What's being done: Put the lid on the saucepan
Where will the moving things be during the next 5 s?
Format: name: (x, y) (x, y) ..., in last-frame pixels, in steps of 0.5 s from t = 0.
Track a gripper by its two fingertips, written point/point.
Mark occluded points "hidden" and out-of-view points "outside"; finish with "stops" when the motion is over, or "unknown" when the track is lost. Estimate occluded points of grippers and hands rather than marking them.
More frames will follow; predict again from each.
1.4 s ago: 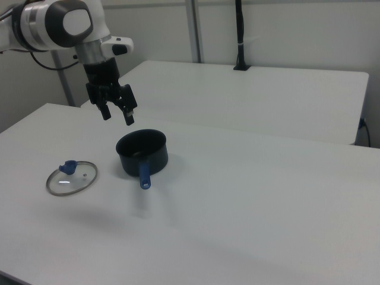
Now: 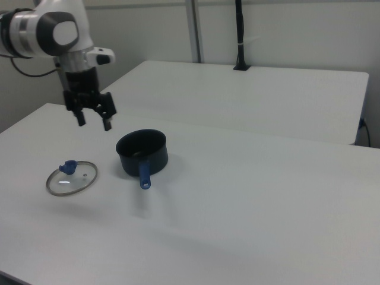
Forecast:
glass lid with blue knob: (72, 178) (72, 178) (72, 178) (72, 177) (73, 176) (74, 176) (89, 161) (113, 138) (127, 133) (137, 138) (138, 140)
robot gripper: (82, 125)/(108, 130) (73, 138)/(98, 143) (65, 151)/(87, 155) (57, 163)/(78, 167) (60, 164)/(76, 167) (63, 166)/(75, 168) (79, 152)/(90, 154) (103, 129)/(113, 131) (118, 125)/(129, 127) (128, 130)/(139, 132) (129, 131)/(140, 133)

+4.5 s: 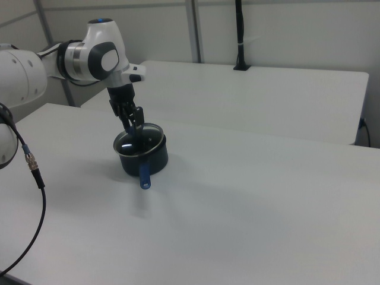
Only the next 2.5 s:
robot gripper: (129, 131)/(140, 132) (129, 131)/(140, 133) (130, 132)/(141, 134) (130, 129)/(142, 132) (128, 123)/(144, 128) (125, 116)/(145, 124)

